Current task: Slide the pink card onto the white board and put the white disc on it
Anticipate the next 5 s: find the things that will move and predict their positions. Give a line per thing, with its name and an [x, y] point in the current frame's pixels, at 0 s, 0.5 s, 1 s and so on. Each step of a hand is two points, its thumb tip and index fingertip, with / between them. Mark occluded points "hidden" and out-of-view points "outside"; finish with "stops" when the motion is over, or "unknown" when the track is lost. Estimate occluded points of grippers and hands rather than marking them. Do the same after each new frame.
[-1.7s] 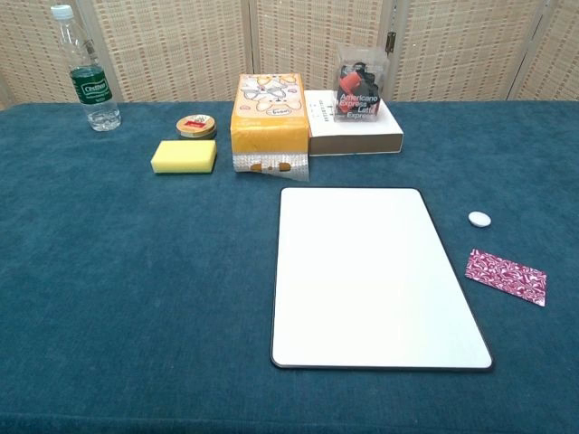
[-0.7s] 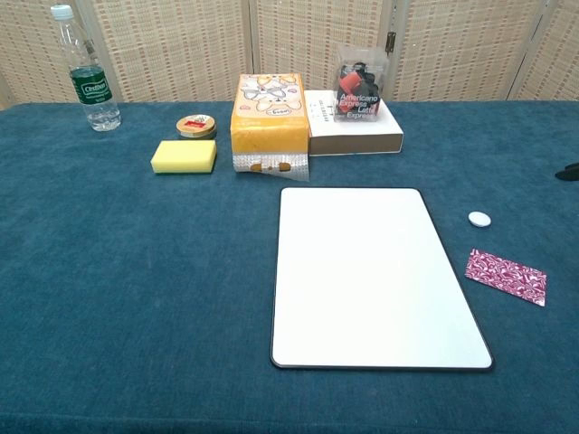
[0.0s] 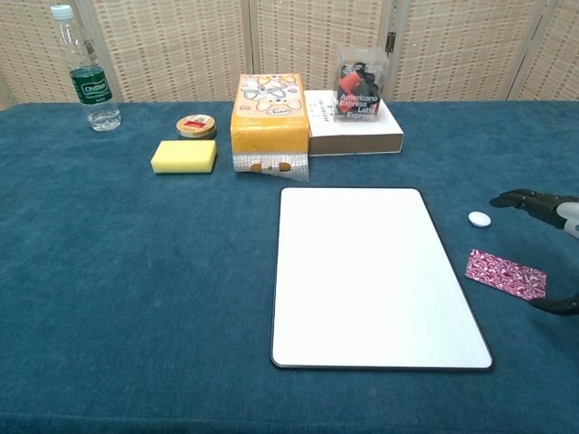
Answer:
pink patterned card: [507, 277] [506, 276] [505, 272] [504, 265] [504, 265] [504, 265] [504, 265] [504, 267] [495, 254] [449, 231] [402, 236]
grey and black robot hand: [529, 303]/[490, 203] [526, 303]/[488, 209] [528, 296]/[492, 208] [539, 276]/[503, 195] [539, 279]/[490, 216] [532, 283]/[486, 234] [526, 286]/[484, 243] [522, 287]/[487, 247] [513, 272]/[484, 236] [468, 249]/[443, 216] [420, 245]/[383, 199]

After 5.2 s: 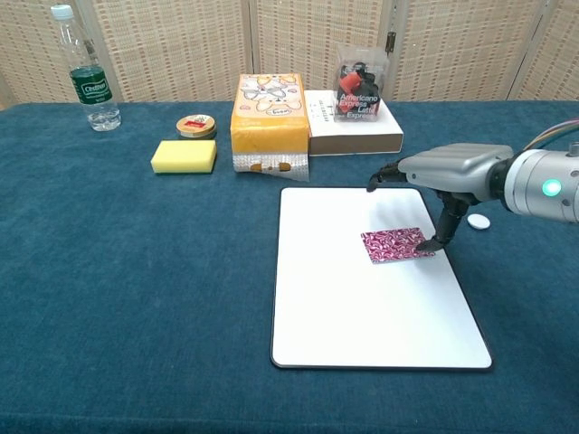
small white disc: [479, 222] [479, 222] [479, 222] [479, 222] [479, 222] [479, 222] [481, 223] [478, 214] [447, 218] [408, 230] [400, 236]
grey and black robot hand: [416, 248]/[368, 191] [452, 228]/[398, 152] [501, 215]/[472, 184] [489, 224]/[471, 200] [489, 229]/[471, 206] [486, 231]/[468, 209] [482, 233]/[471, 214] [478, 225]/[470, 206] [447, 229]/[439, 209] [408, 241]/[399, 221] [425, 230]/[384, 177]

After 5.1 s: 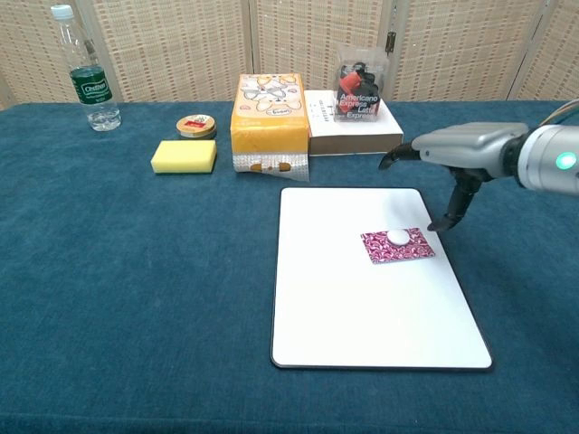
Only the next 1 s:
grey and black robot hand: [428, 228]/[381, 168] [534, 191]/[500, 97] outside

